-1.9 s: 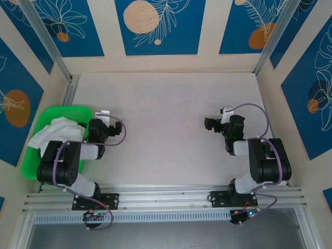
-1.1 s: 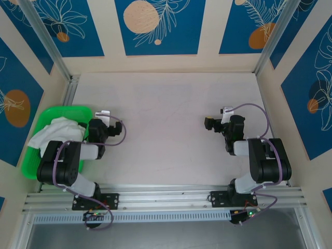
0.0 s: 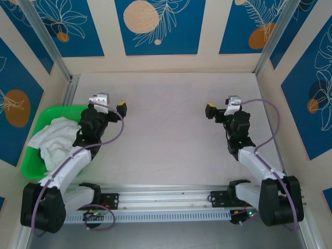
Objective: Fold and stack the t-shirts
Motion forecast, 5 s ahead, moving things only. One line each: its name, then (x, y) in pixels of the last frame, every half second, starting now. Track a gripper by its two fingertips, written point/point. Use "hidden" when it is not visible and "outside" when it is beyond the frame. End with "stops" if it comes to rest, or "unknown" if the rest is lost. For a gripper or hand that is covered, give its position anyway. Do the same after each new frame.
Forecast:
green plastic basket: (57, 142) (57, 142) (57, 142) (58, 141) (86, 137) (122, 122) (146, 111) (149, 109) stops
white printed t-shirt: (58, 143) (58, 143) (58, 143) (59, 142) (88, 141) (123, 126) (146, 115) (148, 113) stops
dark green t-shirt: (60, 146) (60, 146) (60, 146) (62, 145) (89, 142) (124, 128) (147, 118) (150, 117) stops
robot's left gripper: (103, 100)/(122, 102) (92, 96)/(108, 87) (84, 118)/(102, 111) (86, 128)/(99, 123) (107, 120)/(111, 119) (147, 106)/(149, 106) (169, 98)/(175, 96) (162, 91)/(179, 88) (117, 133)/(129, 128) (119, 135)/(126, 132) (123, 134)/(127, 132)
robot's right gripper: (211, 103)/(229, 102) (215, 104)/(227, 111) (162, 136)/(176, 132) (162, 137)/(176, 132) (164, 135)/(178, 131) (177, 127)/(191, 127) (182, 125)/(195, 127) (182, 125)/(196, 128) (183, 127)/(197, 129) (148, 119)/(165, 116) (151, 121)/(153, 121)

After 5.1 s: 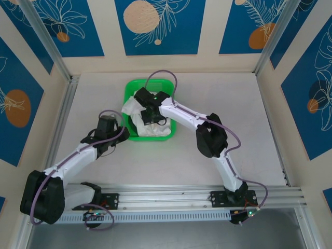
green plastic basket: (149, 109) (149, 109) (149, 109) (149, 109) (149, 109) (149, 109) (149, 109) (139, 106) (113, 100) (85, 96) (78, 91)
white printed t-shirt: (148, 113) (146, 107) (190, 102) (222, 102) (230, 101) (217, 124) (209, 137) stops
dark green t-shirt: (150, 117) (150, 117) (150, 117) (150, 117) (150, 117) (150, 117) (150, 117) (140, 113) (114, 107) (87, 103) (80, 98)
robot's left gripper: (123, 134)/(127, 132) (122, 134)/(126, 132) (120, 134)/(126, 132) (118, 135)/(126, 131) (114, 136)/(128, 131) (125, 132)/(141, 130) (165, 120)/(179, 124) (168, 125)/(172, 127) (127, 116)/(130, 116) (107, 109)/(110, 110) (92, 103)/(96, 104)
robot's right gripper: (151, 120)/(152, 120) (150, 88)/(151, 87) (222, 64)/(223, 64) (256, 51)/(257, 51) (260, 52)/(260, 52) (225, 109)/(225, 109) (214, 132)/(214, 132) (212, 130)/(212, 130) stops

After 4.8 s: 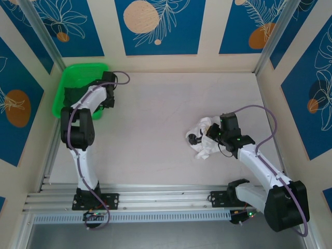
white printed t-shirt: (208, 137) (208, 137) (208, 137) (208, 137) (208, 137) (209, 136) (184, 128) (160, 120) (156, 95) (165, 89) (177, 127)
robot's left gripper: (100, 104)/(103, 105) (88, 101)/(100, 103) (141, 97)/(157, 96) (187, 154)/(198, 153) (195, 157)/(202, 156) (196, 149)/(196, 149) (133, 95)/(133, 95) (113, 94)/(113, 94) (120, 56)/(120, 56) (125, 89)/(131, 90) (123, 106)/(139, 103)
robot's right gripper: (210, 130)/(211, 131) (210, 130)/(210, 130) (212, 131)/(214, 132) (218, 130)/(219, 130) (219, 130)/(219, 130) (220, 129)/(221, 129) (214, 107)/(215, 107) (201, 105)/(202, 105) (194, 66)/(195, 66) (204, 81)/(206, 82) (211, 110)/(221, 117)

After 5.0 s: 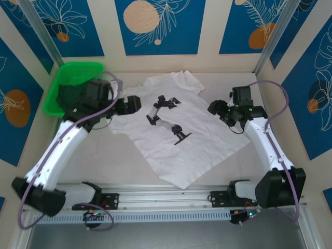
white printed t-shirt: (177, 127) (177, 127) (173, 126) (167, 124) (163, 126) (163, 126) (163, 125) (162, 124) (163, 122) stops
robot's left gripper: (122, 106)/(139, 104) (137, 119)/(146, 117) (133, 134)/(142, 130) (141, 146)/(148, 140) (131, 143)/(143, 136) (155, 102)/(159, 101) (167, 92)/(169, 92) (150, 93)/(153, 92) (144, 91)/(147, 89) (139, 80)/(150, 73) (124, 116)/(136, 110)
robot's right gripper: (211, 110)/(221, 117) (198, 120)/(206, 125) (194, 110)/(202, 116) (178, 99)/(186, 104) (173, 102)/(183, 106) (217, 106)/(219, 107) (216, 109)/(216, 109) (217, 108)/(217, 108) (221, 99)/(222, 99) (220, 85)/(226, 91) (213, 129)/(221, 136)

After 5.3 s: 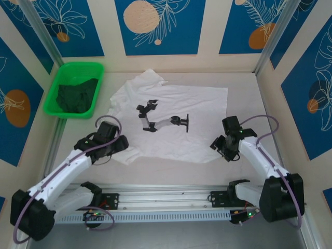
robot's left gripper: (112, 147)/(124, 142) (106, 160)/(116, 155) (113, 159)/(119, 155) (119, 157)/(119, 157) (113, 170)/(123, 163) (102, 174)/(107, 169) (104, 176)/(107, 172) (105, 176)/(109, 172) (111, 170)/(115, 166) (114, 169)/(115, 168) (114, 162)/(114, 162)
robot's right gripper: (214, 148)/(223, 155) (213, 158)/(222, 165) (211, 158)/(220, 165) (212, 155)/(221, 161) (211, 152)/(220, 159) (211, 152)/(220, 158) (215, 153)/(224, 160) (216, 157)/(224, 163) (215, 156)/(224, 163) (216, 156)/(223, 162) (218, 158)/(218, 158)

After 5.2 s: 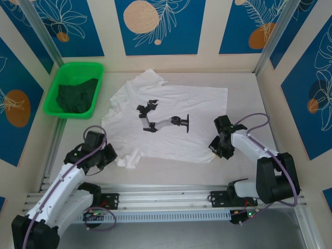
white printed t-shirt: (163, 121) (164, 113) (164, 110) (164, 110) (164, 110) (164, 110) (164, 110) (164, 111) (164, 113) (163, 120) (162, 123)
robot's left gripper: (114, 156)/(114, 156) (121, 126)/(121, 126) (128, 113)/(128, 113) (129, 116)/(129, 116) (129, 116)/(129, 116) (129, 116)/(129, 116) (129, 116)/(129, 115) (126, 115)/(126, 115) (111, 137)/(111, 137) (110, 165)/(110, 165) (108, 166)/(108, 166)
robot's right gripper: (217, 154)/(217, 154) (213, 132)/(213, 132) (213, 125)/(220, 130) (209, 130)/(215, 134) (210, 130)/(215, 133) (210, 132)/(216, 136) (212, 132)/(215, 134) (215, 132)/(216, 132) (216, 148)/(216, 149) (218, 160)/(218, 160) (222, 162)/(222, 162)

